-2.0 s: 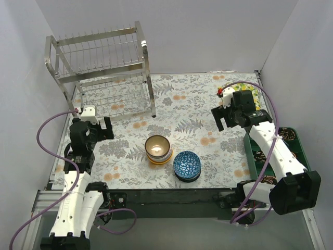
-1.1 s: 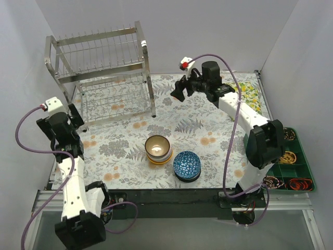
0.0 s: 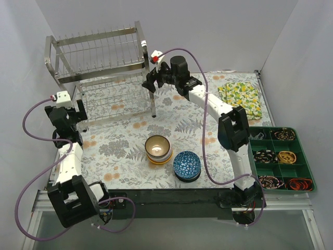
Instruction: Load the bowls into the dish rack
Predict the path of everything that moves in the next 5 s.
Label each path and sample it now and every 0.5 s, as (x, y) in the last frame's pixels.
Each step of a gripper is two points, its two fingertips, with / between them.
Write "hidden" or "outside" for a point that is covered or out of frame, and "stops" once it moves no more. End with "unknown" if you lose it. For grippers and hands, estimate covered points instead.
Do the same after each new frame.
steel two-tier dish rack: (102, 74) (102, 74) (110, 74) (138, 74) (164, 73) (183, 73) (187, 73) stops
robot's left gripper: (58, 112)/(79, 108) (70, 109)/(81, 109) (80, 109)/(83, 109) (106, 106)/(109, 107) (130, 100)/(132, 101) (144, 101)/(146, 102) (133, 111)/(149, 118) (124, 127)/(140, 134) (106, 121)/(125, 129) (91, 122)/(112, 130) (74, 121)/(99, 125)
robot's right gripper: (142, 84)/(150, 73) (144, 81)/(148, 76) (153, 82)/(156, 79) (182, 84)/(185, 81) (207, 85)/(211, 83) (223, 87)/(227, 85) (223, 97)/(237, 90) (225, 116)/(237, 108) (216, 132)/(224, 124) (206, 138)/(213, 133) (205, 163)/(210, 161)

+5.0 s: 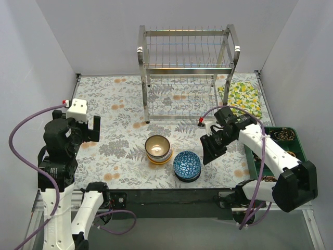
blue patterned bowl: (187, 165) (187, 165) (187, 163) (188, 161) (189, 156) (202, 150) (208, 149) (207, 151) (207, 151) (207, 151) (204, 144)
robot's left gripper: (71, 120)/(96, 123) (71, 123)/(96, 126) (72, 127)/(96, 129) (72, 130)/(96, 131) (75, 128)/(99, 129) (76, 123)/(100, 125) (77, 125)/(101, 128) (79, 128)/(102, 131) (79, 128)/(102, 132) (79, 129)/(102, 133) (80, 132)/(103, 134)
robot's right gripper: (203, 163)/(208, 161) (196, 159)/(201, 157) (196, 158)/(199, 155) (196, 155)/(196, 155) (194, 144)/(194, 144) (215, 139)/(215, 139) (219, 147)/(219, 147) (216, 147)/(219, 147) (214, 147)/(220, 146) (215, 148)/(218, 148) (215, 150)/(215, 150)

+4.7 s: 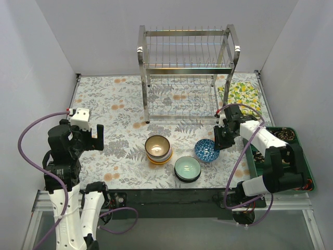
blue patterned bowl: (207, 151) (202, 139) (196, 128) (188, 115) (183, 103) (187, 97) (193, 95) (203, 92) (206, 88) (209, 85) (209, 85)
robot's left gripper: (80, 130)/(103, 134) (80, 131)/(103, 134) (78, 125)/(102, 128) (82, 117)/(104, 121) (112, 107)/(126, 113) (123, 97)/(132, 102) (135, 93)/(141, 96) (144, 96)/(148, 100) (149, 101)/(150, 102) (153, 105)/(153, 106) (155, 110)/(156, 111)
robot's right gripper: (214, 149)/(218, 149) (216, 148)/(216, 148) (210, 135)/(210, 135) (198, 111)/(198, 111) (194, 100)/(194, 100) (191, 94)/(191, 94) (200, 90)/(200, 90) (205, 89)/(205, 89) (211, 83)/(211, 83) (214, 78)/(214, 78) (215, 78)/(215, 78)

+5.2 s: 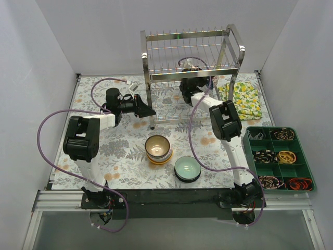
pale green bowl: (187, 168) (187, 168) (187, 168) (187, 168) (187, 168) (187, 168) (187, 168) (187, 168) (197, 159) (201, 157) (200, 155)
glossy black bowl: (187, 170) (187, 170) (187, 170) (187, 170) (187, 170) (187, 170) (187, 170) (187, 170) (196, 163) (200, 160) (198, 159)
robot's left gripper: (155, 112)/(156, 113) (155, 112)/(156, 113) (153, 110)/(156, 112) (144, 106)/(150, 108) (131, 108)/(140, 110) (124, 111)/(134, 114) (124, 119)/(134, 123) (123, 119)/(133, 123) (123, 118)/(134, 122) (124, 119)/(134, 123) (124, 121)/(134, 124)
robot's right gripper: (215, 75)/(215, 75) (213, 79)/(213, 79) (210, 83)/(213, 79) (208, 82)/(212, 77) (208, 99)/(210, 93) (193, 122)/(201, 110) (192, 172)/(196, 156) (189, 170)/(192, 156) (192, 160)/(196, 146) (196, 154)/(200, 143) (194, 152)/(198, 140)

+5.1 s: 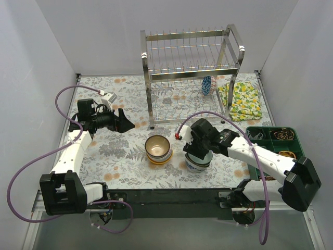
pale green bowl: (200, 155) (201, 157) (196, 157) (191, 157) (186, 158) (189, 160) (201, 160) (204, 162) (205, 161) (203, 156) (199, 143)
glossy black bowl: (198, 159) (199, 160) (195, 160) (191, 161) (188, 161) (191, 163) (200, 163) (202, 164) (203, 163) (201, 160) (201, 159)
white bowl with blue flowers: (197, 164) (198, 164) (194, 164) (191, 164) (190, 164) hidden hidden hidden hidden hidden hidden
robot's right gripper: (195, 153)/(199, 142) (196, 161)/(199, 150) (192, 162)/(196, 151) (191, 164)/(194, 154) (194, 160)/(199, 149) (198, 162)/(202, 150) (202, 163)/(205, 150) (205, 163)/(208, 149) (207, 149)/(208, 146) (206, 146)/(206, 146) (203, 134)/(203, 134)

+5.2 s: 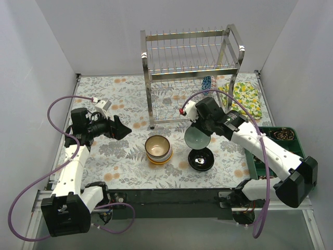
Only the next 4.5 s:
pale green bowl: (197, 137) (210, 126) (210, 133) (210, 138) (211, 130) (207, 123) (199, 116) (192, 108) (191, 97) (193, 88)
robot's right gripper: (204, 127)/(204, 127) (220, 120)/(220, 120) (222, 136)/(222, 136) (217, 145)/(221, 144) (221, 143)/(221, 143) (216, 123)/(216, 123) (205, 114)/(205, 114) (203, 101)/(203, 101) (199, 96)/(199, 96) (195, 79)/(195, 79)

